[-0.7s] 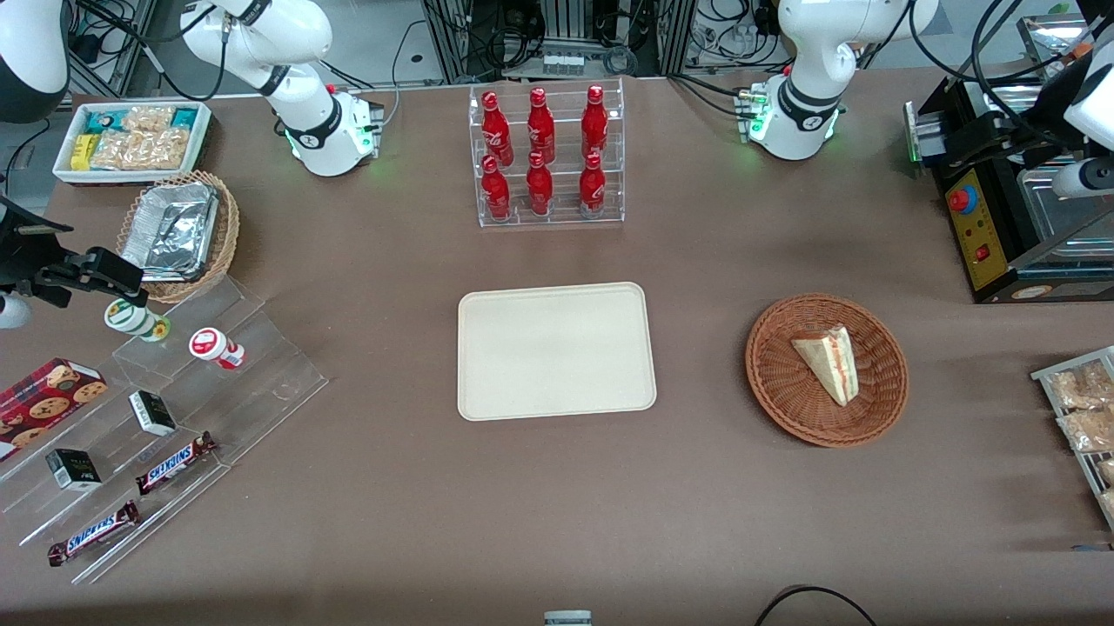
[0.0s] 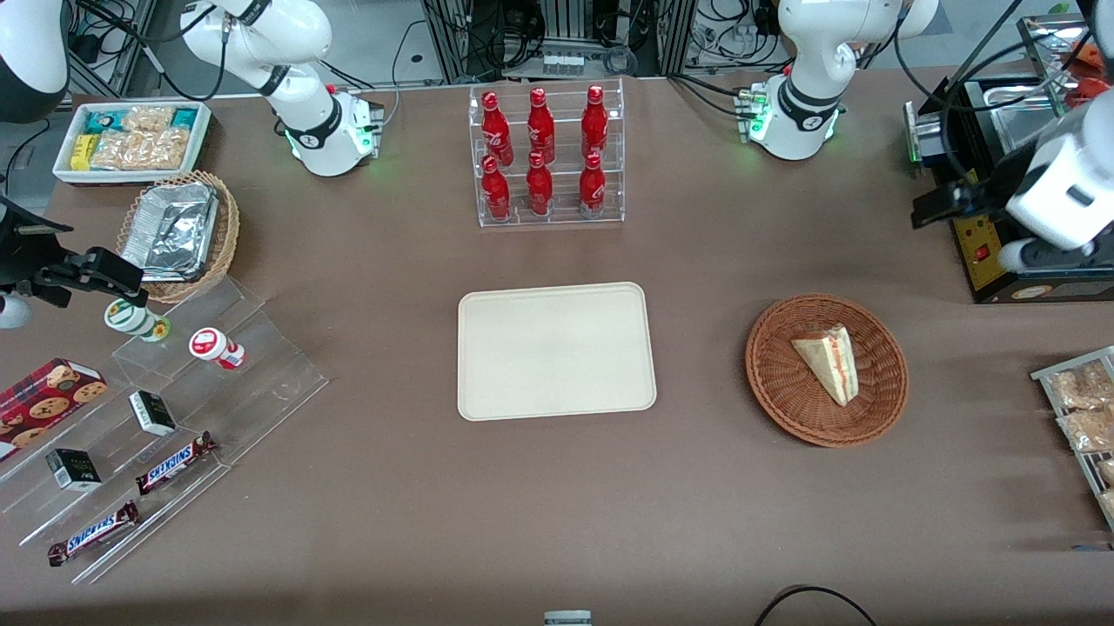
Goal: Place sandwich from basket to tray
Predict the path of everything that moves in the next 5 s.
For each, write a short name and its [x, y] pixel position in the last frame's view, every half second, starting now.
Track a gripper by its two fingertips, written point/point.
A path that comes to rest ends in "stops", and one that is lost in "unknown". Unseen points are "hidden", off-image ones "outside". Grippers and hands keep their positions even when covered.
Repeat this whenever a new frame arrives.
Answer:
triangular sandwich: [830, 362] [830, 362] [830, 362] [830, 362] [830, 362] [830, 362] [830, 362] [830, 362] [831, 359] [808, 354] [741, 353]
gripper: [917, 220]/[986, 213] [887, 288]/[949, 280] [870, 341]/[927, 333] [862, 347]/[912, 331] [854, 347]/[893, 321] [842, 350]/[878, 322] [825, 358]/[861, 332] [816, 359]/[852, 333] [822, 349]/[837, 338] [824, 341]/[835, 334] [739, 329]/[747, 327]

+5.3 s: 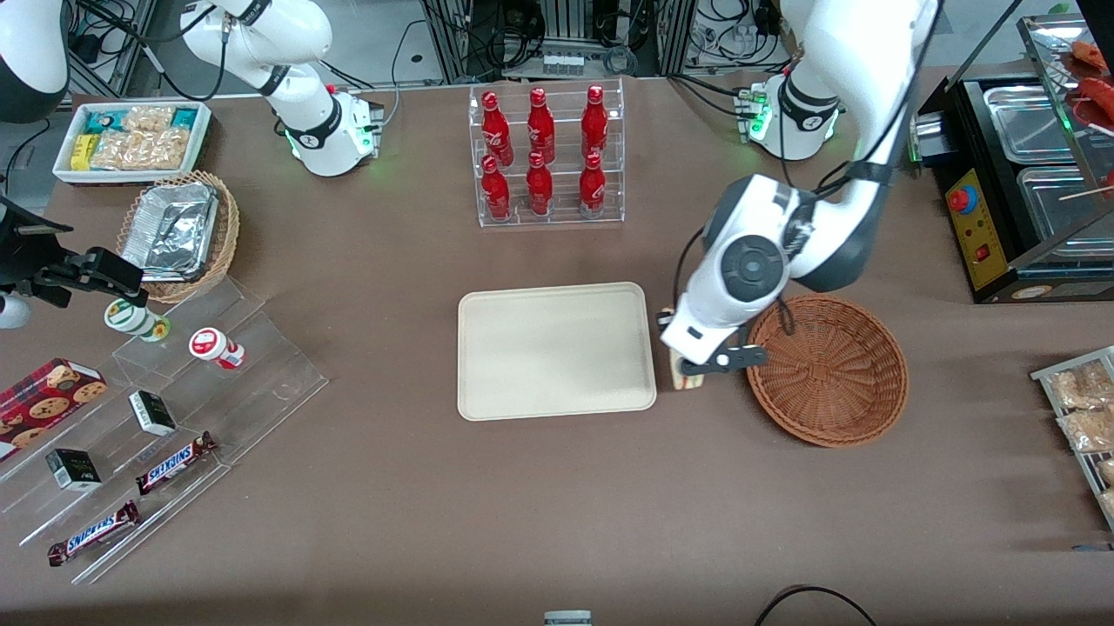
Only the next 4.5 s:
triangular sandwich: [684, 353] [629, 358] [585, 360] [564, 351] stops
gripper: [686, 327]/[694, 326] [631, 335]/[639, 333] [585, 339]/[592, 337] [559, 332]/[566, 331] [557, 332]/[564, 330] [548, 334]/[573, 327] [536, 340]/[583, 327] [594, 341]/[649, 334] [697, 341]/[756, 340] [774, 305]/[836, 308]

